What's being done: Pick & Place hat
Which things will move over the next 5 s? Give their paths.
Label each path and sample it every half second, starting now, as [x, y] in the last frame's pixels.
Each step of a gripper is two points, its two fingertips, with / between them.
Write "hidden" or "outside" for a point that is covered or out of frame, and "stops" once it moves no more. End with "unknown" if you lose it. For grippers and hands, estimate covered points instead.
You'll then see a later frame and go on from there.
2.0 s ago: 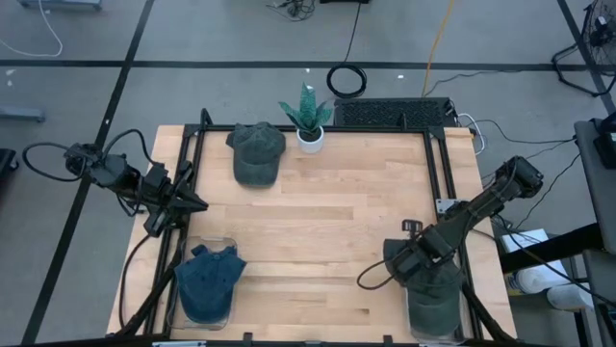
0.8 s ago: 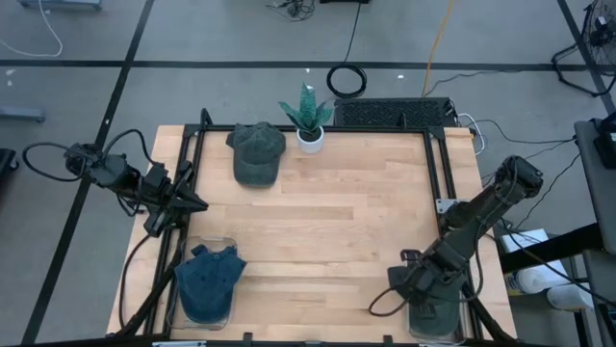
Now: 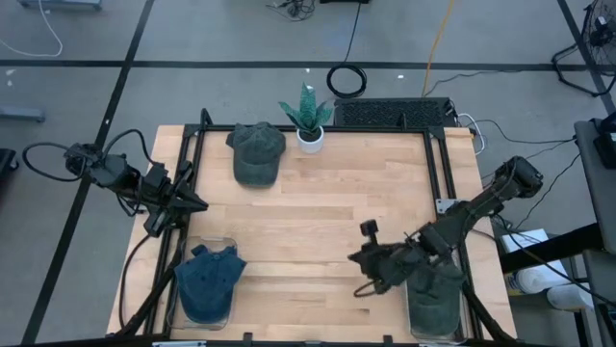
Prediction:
robot's left gripper: [210, 208]/[209, 210] [195, 199]/[193, 201] [209, 183]/[208, 186] [227, 173]/[227, 175] [235, 126]/[247, 135] [246, 110]/[259, 122] [246, 128]/[253, 138] [256, 133]/[259, 142] [244, 127]/[249, 136] [247, 133]/[251, 144] [253, 144]/[256, 155]
robot's right gripper: [350, 258]/[350, 258] [329, 254]/[329, 254] [343, 219]/[343, 219] [351, 214]/[351, 214] stops

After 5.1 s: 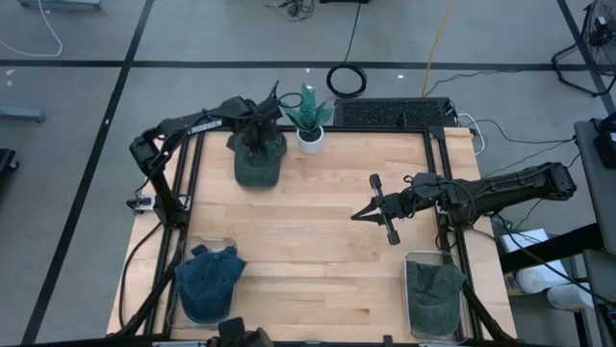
dark green baseball cap: [257, 155] [258, 155] [258, 155] [258, 155] [258, 155] [257, 149] [258, 143] [267, 147] [282, 168] [296, 188] [299, 190]
robot's left gripper: [256, 144]/[259, 155] [252, 137]/[255, 148] [255, 138]/[259, 149] [256, 140]/[259, 151] [253, 139]/[256, 149] [255, 144]/[255, 144] [258, 131]/[258, 131] [263, 139]/[263, 139] [291, 176]/[291, 176] [298, 185]/[298, 185] [299, 186]/[299, 186]
robot's right gripper: [351, 218]/[351, 218] [351, 218]/[351, 218] [351, 218]/[351, 218] [351, 218]/[351, 218] [351, 218]/[351, 218] [351, 218]/[351, 218] [351, 218]/[351, 218] [351, 218]/[351, 218] [349, 219]/[349, 219] [346, 197]/[346, 192] [338, 188]/[337, 173]

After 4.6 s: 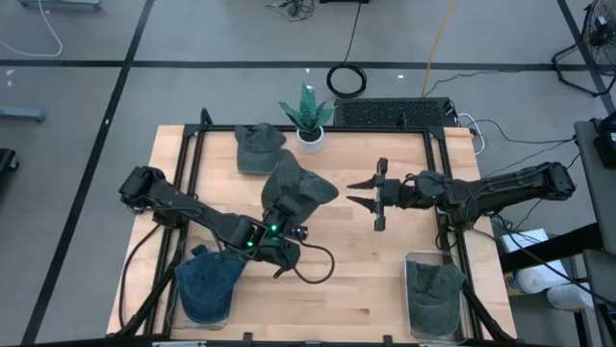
dark green baseball cap: [297, 190] [299, 190] [303, 190] [302, 189] [303, 188] [301, 190] [310, 200] [344, 216] [388, 244] [421, 272] [439, 296]
robot's left gripper: [298, 185]/[298, 185] [300, 187]/[300, 187] [301, 190]/[301, 190] [301, 189]/[301, 189] [301, 188]/[301, 188] [301, 188]/[301, 188] [307, 196]/[307, 197] [309, 207]/[309, 209] [284, 179]/[284, 184] [263, 149]/[264, 154] [267, 150]/[268, 155]
robot's right gripper: [346, 195]/[346, 187] [336, 185]/[334, 170] [322, 180]/[320, 170] [324, 189]/[315, 181] [324, 204]/[314, 196] [311, 199]/[305, 191] [311, 196]/[311, 195] [339, 198]/[339, 198] [400, 252]/[400, 252] [427, 277]/[427, 277] [443, 291]/[443, 291]

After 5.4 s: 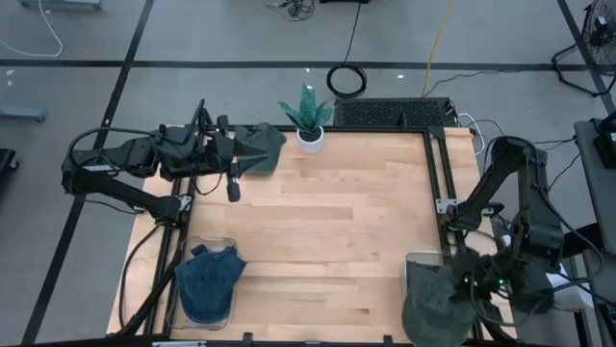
dark green baseball cap: [439, 307] [440, 289] [436, 281] [429, 290] [430, 296] [436, 294] [440, 297] [440, 296] [440, 295] [440, 293] [441, 287]
robot's right gripper: [451, 300]/[451, 300] [472, 273]/[472, 273] [464, 279]/[464, 279] [428, 273]/[428, 273] [460, 291]/[460, 291] [463, 295]/[463, 295] [461, 301]/[461, 301] [443, 301]/[443, 301] [436, 302]/[431, 295] [444, 300]/[431, 282] [449, 295]/[438, 283]

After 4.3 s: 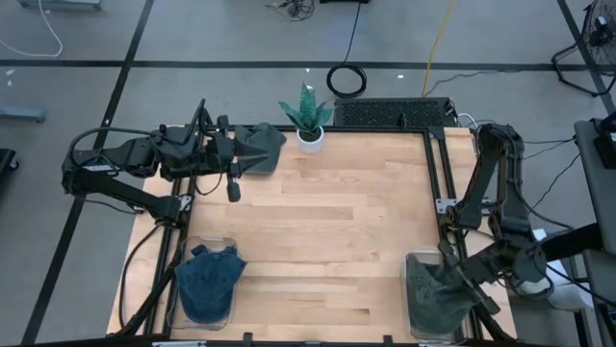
dark green baseball cap: [440, 295] [441, 289] [441, 284] [442, 279] [441, 272] [440, 267] [442, 277] [440, 297] stops
robot's right gripper: [440, 303]/[430, 288] [448, 292]/[435, 278] [441, 289]/[435, 280] [442, 278]/[439, 274] [435, 253]/[435, 250] [429, 240]/[428, 237] [434, 266]/[432, 260] [444, 308]/[444, 308] [431, 295]/[431, 295] [430, 292]/[432, 286] [437, 274]/[440, 268]

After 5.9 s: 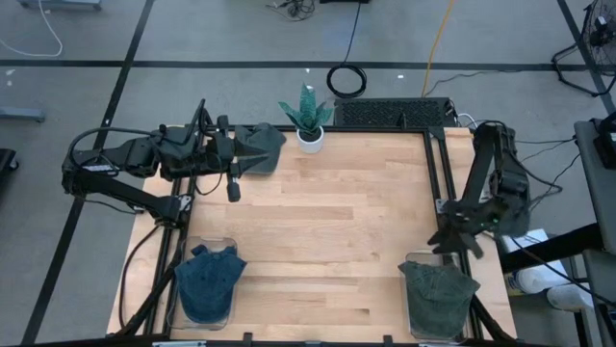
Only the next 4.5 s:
dark green baseball cap: [437, 298] [437, 298] [437, 298] [437, 298] [435, 296] [432, 293] [428, 289] [426, 290] [426, 294] [426, 297]
clear plastic bin: [434, 297] [434, 297] [434, 297] [434, 297] [434, 296] [431, 293] [426, 289] [424, 290] [425, 293] [425, 297]
robot's right gripper: [432, 252]/[429, 245] [429, 273]/[425, 256] [405, 292]/[403, 288] [429, 304]/[429, 304] [447, 289]/[447, 289] [433, 297]/[433, 297] [424, 282]/[424, 282] [423, 302]/[423, 302] stops

